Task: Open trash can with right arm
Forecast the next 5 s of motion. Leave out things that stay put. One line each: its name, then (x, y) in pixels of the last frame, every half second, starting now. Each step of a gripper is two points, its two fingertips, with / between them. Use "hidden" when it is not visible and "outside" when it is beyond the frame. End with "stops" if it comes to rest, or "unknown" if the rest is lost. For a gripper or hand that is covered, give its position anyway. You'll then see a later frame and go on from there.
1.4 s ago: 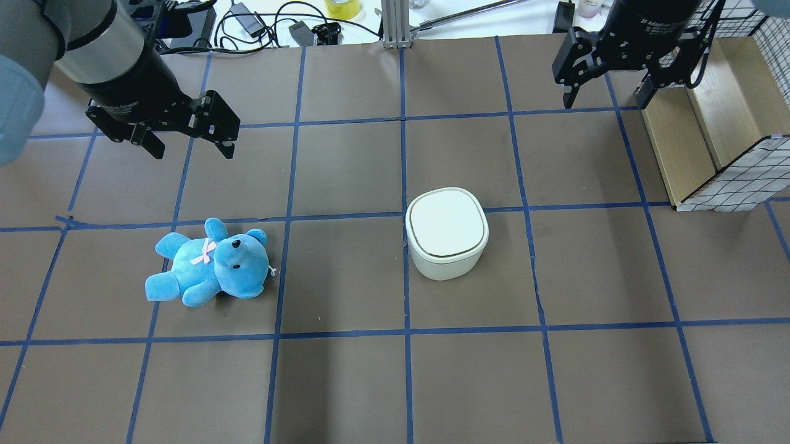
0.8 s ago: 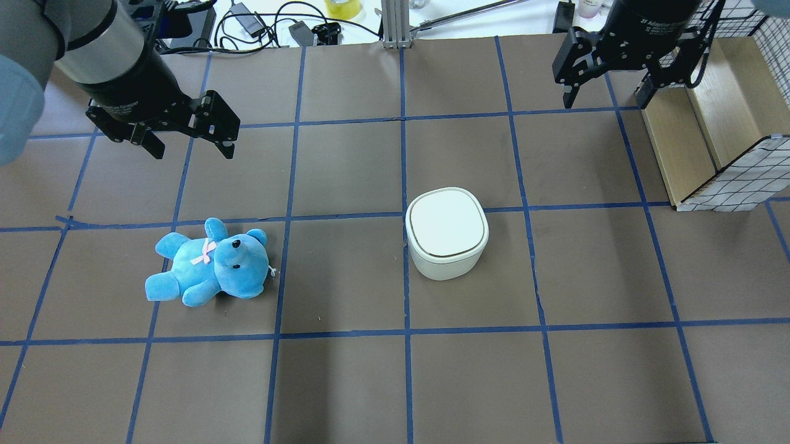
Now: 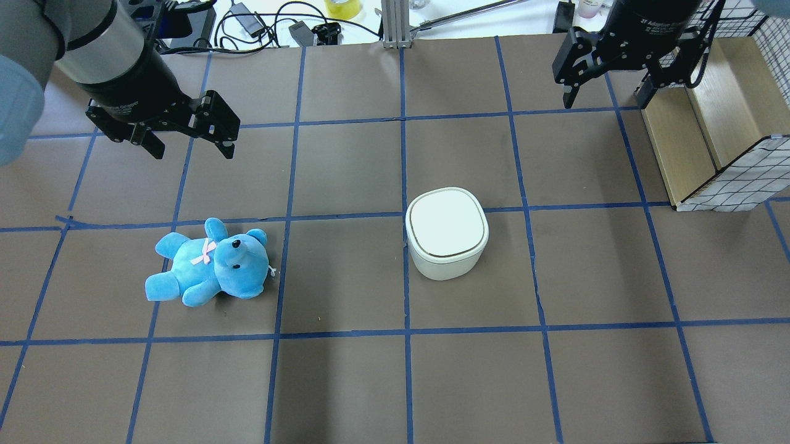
robot's right gripper: (569, 103)/(637, 104) (557, 102)/(625, 107) (481, 142)/(506, 147) (472, 188)/(472, 188) (457, 208)/(457, 208) (456, 222)/(456, 222) (465, 218)/(466, 218) (465, 229)/(466, 229) (464, 225)/(464, 225) (460, 209)/(460, 209) (473, 179)/(473, 179)

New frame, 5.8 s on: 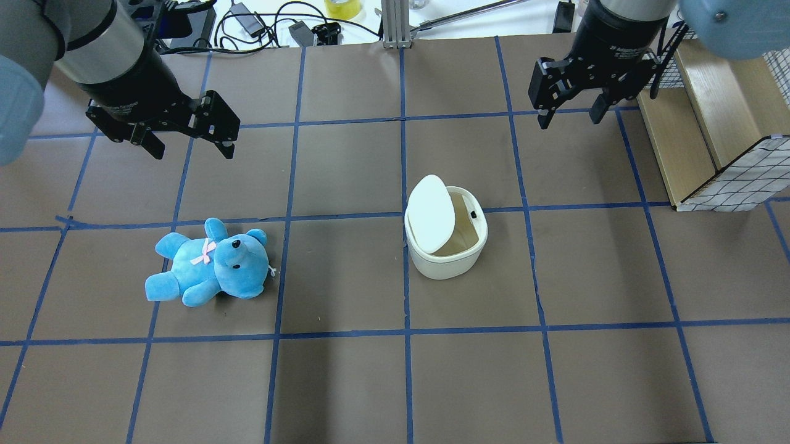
robot's right gripper: (544, 124)/(589, 120) (558, 117)/(618, 108) (559, 116)/(620, 107) (562, 121)/(621, 109) (567, 121)/(628, 108) (571, 115)/(637, 111) stops

